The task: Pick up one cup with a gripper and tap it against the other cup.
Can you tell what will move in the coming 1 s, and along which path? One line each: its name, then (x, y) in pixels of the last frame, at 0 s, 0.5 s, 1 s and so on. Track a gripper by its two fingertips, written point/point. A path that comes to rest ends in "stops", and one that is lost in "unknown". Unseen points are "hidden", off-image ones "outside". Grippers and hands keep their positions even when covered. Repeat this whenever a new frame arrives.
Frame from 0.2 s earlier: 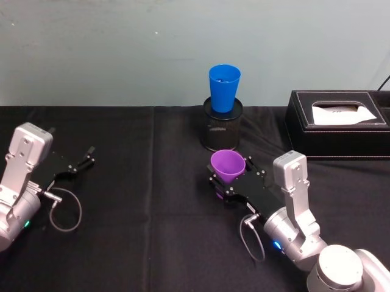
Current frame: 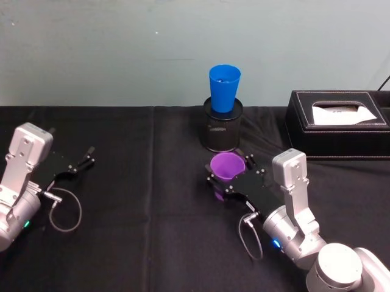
robot's right gripper: (207, 168)/(236, 152) (222, 144)/(257, 128) (257, 134)/(294, 124)

